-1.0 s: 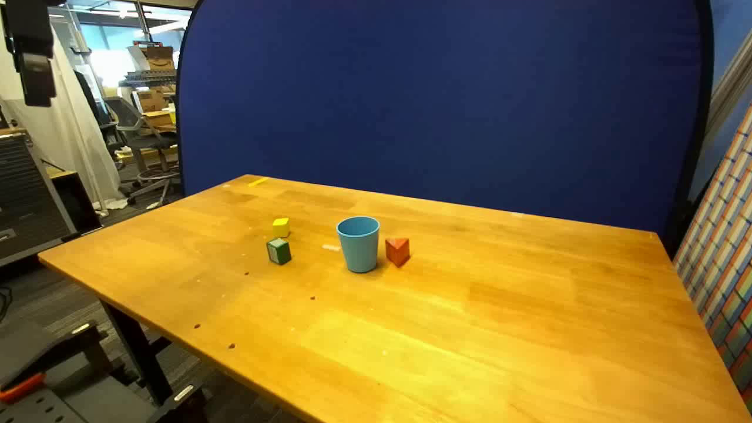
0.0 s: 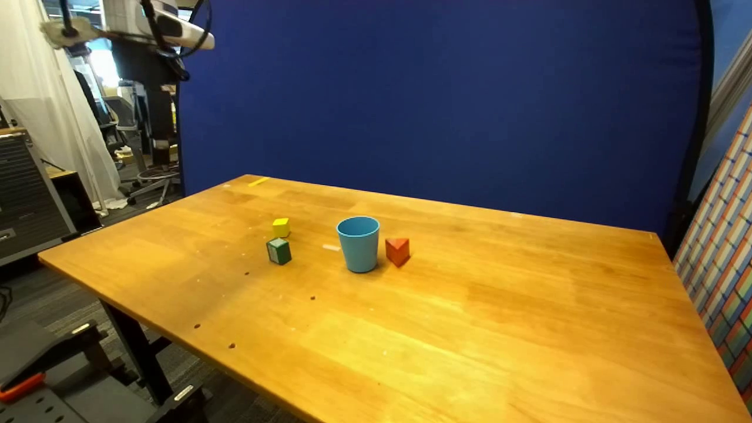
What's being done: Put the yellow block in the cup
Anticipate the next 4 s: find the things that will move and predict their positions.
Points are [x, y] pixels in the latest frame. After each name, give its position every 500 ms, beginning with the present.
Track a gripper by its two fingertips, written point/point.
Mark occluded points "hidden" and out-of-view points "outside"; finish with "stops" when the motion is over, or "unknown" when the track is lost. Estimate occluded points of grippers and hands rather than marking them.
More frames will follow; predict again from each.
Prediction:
yellow block: [281, 228] [281, 228] [281, 228] [280, 226] [279, 225] [285, 209] [303, 196] [322, 201] [336, 200]
gripper: [163, 165]/[152, 156] [238, 199]/[231, 188] [277, 219]/[272, 208] [289, 233]/[289, 222] [282, 233]/[284, 227] [285, 218]/[289, 213] [306, 203]/[313, 199] [324, 215]/[333, 211] [336, 213]/[345, 208]

